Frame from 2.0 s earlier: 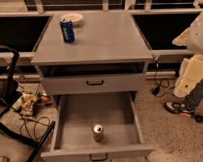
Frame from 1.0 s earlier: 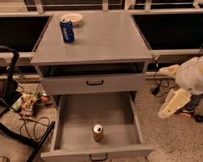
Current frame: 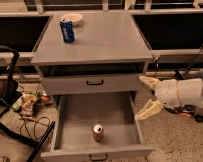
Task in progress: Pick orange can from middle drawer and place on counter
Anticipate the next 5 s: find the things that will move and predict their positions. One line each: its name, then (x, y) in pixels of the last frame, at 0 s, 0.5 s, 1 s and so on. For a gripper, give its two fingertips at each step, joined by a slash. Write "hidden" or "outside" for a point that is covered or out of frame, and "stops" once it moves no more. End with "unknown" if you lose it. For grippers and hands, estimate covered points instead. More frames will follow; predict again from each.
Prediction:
orange can: (98, 133) (98, 133) (98, 133) (98, 133) (98, 133) (98, 133) (98, 133) (97, 132) (97, 132) (97, 130) (100, 123)
robot gripper: (140, 77)/(136, 118) (129, 83)/(126, 121) (118, 90)/(117, 124) (111, 98)/(110, 130) (105, 105)/(104, 136) (103, 112)/(101, 141) (100, 117)/(98, 141) (97, 120)/(95, 139) (93, 123)/(92, 137) (92, 121)/(92, 134) (94, 112)/(95, 127)

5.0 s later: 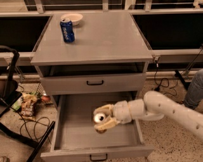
orange can: (100, 123) (102, 94) (109, 69) (110, 67) (108, 62) (97, 39) (91, 22) (97, 21) (106, 23) (111, 21) (116, 22)
robot gripper: (94, 112)/(95, 127) (94, 81)/(94, 96) (102, 55)/(100, 66) (103, 53)/(101, 65) (101, 48)/(99, 59) (91, 26)/(88, 34) (85, 9)/(82, 16) (92, 9)/(89, 13) (102, 11)/(99, 14) (108, 9)/(104, 11) (113, 12)/(109, 13)

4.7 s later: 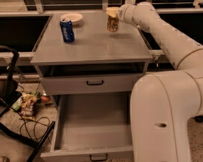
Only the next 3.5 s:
orange can: (113, 20) (117, 24) (118, 25) stops
robot gripper: (110, 9)/(106, 10) (114, 13)/(111, 14) (115, 14)/(112, 16) (115, 15)/(111, 16) (116, 15)/(110, 17) (122, 14)/(106, 18) (124, 8)/(104, 12) (124, 2)/(104, 5)

